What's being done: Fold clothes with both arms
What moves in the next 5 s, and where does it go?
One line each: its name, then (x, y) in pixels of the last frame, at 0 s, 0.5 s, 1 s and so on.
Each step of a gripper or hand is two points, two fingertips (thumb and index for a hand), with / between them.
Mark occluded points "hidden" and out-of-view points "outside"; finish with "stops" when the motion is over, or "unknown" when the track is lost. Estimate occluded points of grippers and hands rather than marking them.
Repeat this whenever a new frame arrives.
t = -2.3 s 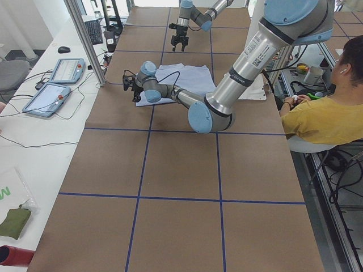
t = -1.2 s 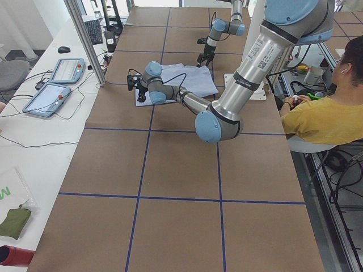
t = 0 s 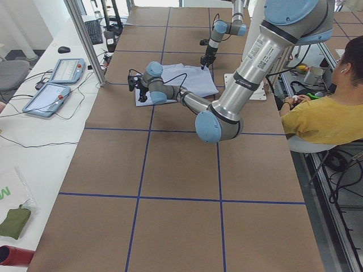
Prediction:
light blue shirt: (177, 84) (177, 84) (177, 84) (177, 84) (177, 84) (177, 84) (177, 84) (177, 84) (176, 83) (172, 83) (165, 83)
hand on the right: (299, 99)/(296, 97) (299, 99)/(296, 97) (299, 99)/(296, 97) (299, 99)/(295, 97) (298, 99)/(295, 97) (298, 99)/(295, 97) (298, 99)/(295, 97) (298, 99)/(295, 97) (298, 99)/(295, 97) (307, 91)/(306, 89) (321, 78)/(324, 74)
robot's left gripper: (140, 100)/(138, 89) (141, 101)/(139, 90) (160, 99)/(157, 88) (195, 97)/(191, 87) (213, 98)/(207, 89) (217, 100)/(212, 91) (219, 100)/(215, 92) (219, 99)/(216, 94) (219, 94)/(219, 94) (208, 79)/(208, 79) (181, 71)/(181, 71)
robot's right gripper: (202, 69)/(206, 68) (204, 69)/(205, 69) (209, 70)/(210, 70) (211, 71)/(212, 71) (211, 70)/(212, 70) (211, 70)/(212, 70) (211, 70)/(212, 70) (211, 70)/(212, 70) (211, 69)/(211, 69) (201, 59)/(202, 59) (182, 52)/(182, 52)

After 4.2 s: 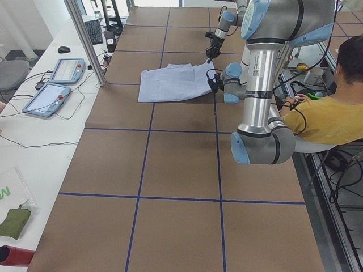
light blue shirt: (176, 83) (169, 83) (162, 83) (160, 83) (159, 82) stops
hand on the right: (298, 99)/(295, 97) (313, 86)/(313, 83) (327, 73)/(331, 68) (331, 75)/(335, 71) (330, 76)/(333, 71) (328, 76)/(331, 71) (328, 77)/(331, 72) (327, 78)/(330, 73) outside outside outside
robot's left gripper: (218, 87)/(218, 87) (197, 73)/(197, 73) (170, 72)/(170, 72) (156, 78)/(155, 78) (147, 85)/(147, 85) (141, 90)/(140, 89) (138, 95)/(135, 84) (138, 104)/(138, 91) (126, 127)/(133, 114) (117, 159)/(128, 145) (118, 174)/(132, 158)
robot's right gripper: (209, 64)/(209, 64) (193, 55)/(194, 55) (174, 50)/(175, 50) (156, 56)/(156, 56) (145, 63)/(145, 63) (141, 67)/(142, 67) (131, 63)/(140, 63) (133, 51)/(141, 48) (141, 28)/(145, 24) (151, 8)/(152, 3) (160, 6)/(161, 2)

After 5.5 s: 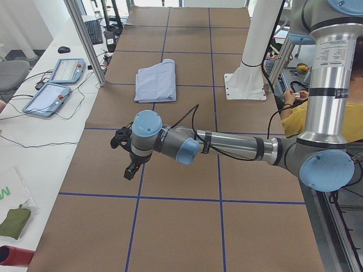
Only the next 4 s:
hand on the left: (294, 95)/(292, 91) (295, 96)/(293, 92) (296, 96)/(293, 92) (296, 96)/(293, 92) (296, 95)/(293, 92) (295, 96)/(293, 93) (293, 99)/(292, 96) (292, 101)/(292, 98) (292, 101)/(293, 99)
robot's left gripper: (131, 176)/(143, 160) (134, 177)/(145, 160) (133, 175)/(144, 158) (133, 174)/(145, 157) (133, 175)/(145, 158) (132, 172)/(144, 155) (131, 171)/(143, 154) (130, 167)/(143, 151) (130, 166)/(143, 150)
robot's right gripper: (164, 6)/(164, 3) (169, 7)/(169, 3) (172, 8)/(172, 4) stops

